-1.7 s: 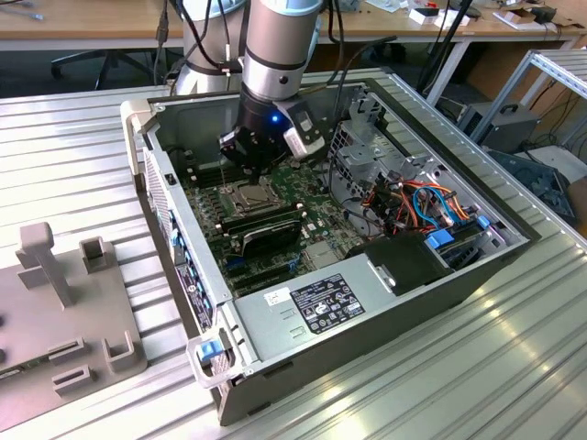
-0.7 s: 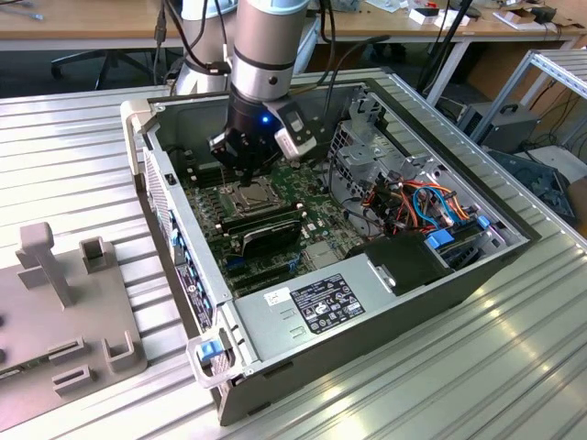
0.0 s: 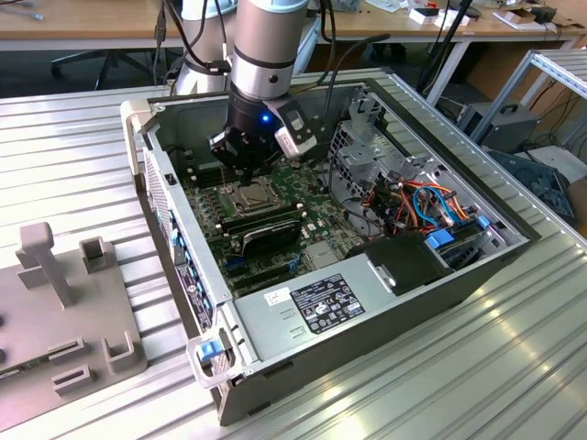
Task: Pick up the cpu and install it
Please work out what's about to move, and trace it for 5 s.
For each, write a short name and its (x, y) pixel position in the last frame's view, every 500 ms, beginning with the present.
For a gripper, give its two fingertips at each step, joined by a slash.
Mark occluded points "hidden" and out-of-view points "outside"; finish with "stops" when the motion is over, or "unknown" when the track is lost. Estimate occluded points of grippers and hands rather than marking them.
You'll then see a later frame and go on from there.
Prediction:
gripper: (246, 181)/(245, 181) (246, 181)/(245, 181) (245, 181)/(245, 181) (242, 182)/(241, 182) (236, 183)/(236, 183) (232, 184)/(231, 184) (232, 183)/(231, 183) stops

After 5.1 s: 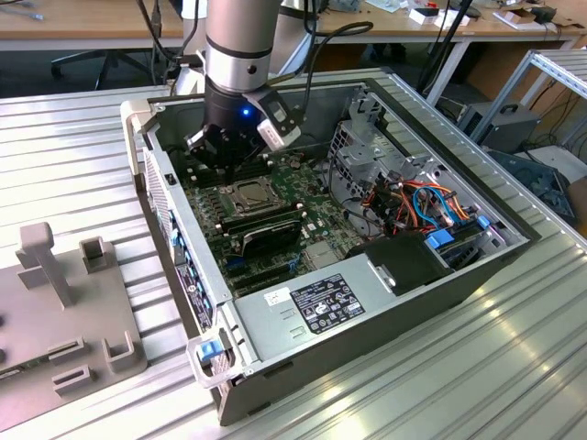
metal CPU socket lever: (222, 172) (222, 172) (222, 172) (222, 172) (222, 172) (222, 172) (222, 172) (222, 172) (225, 172) (230, 172) (238, 172)
gripper: (226, 180)/(226, 181) (222, 180)/(221, 180) (220, 179)/(220, 179) (219, 176)/(218, 176) (218, 174)/(218, 174) (217, 174)/(217, 174) (215, 171)/(215, 171) (214, 170)/(213, 170) (214, 168)/(213, 168) stops

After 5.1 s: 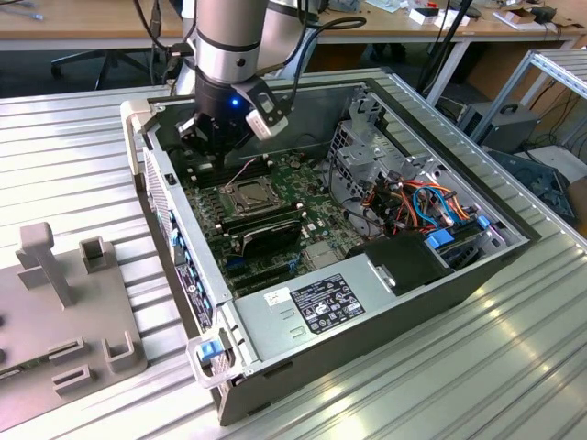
gripper: (218, 166)/(218, 166) (225, 165)/(224, 165) (234, 164)/(234, 164) (235, 164)/(235, 164) stops

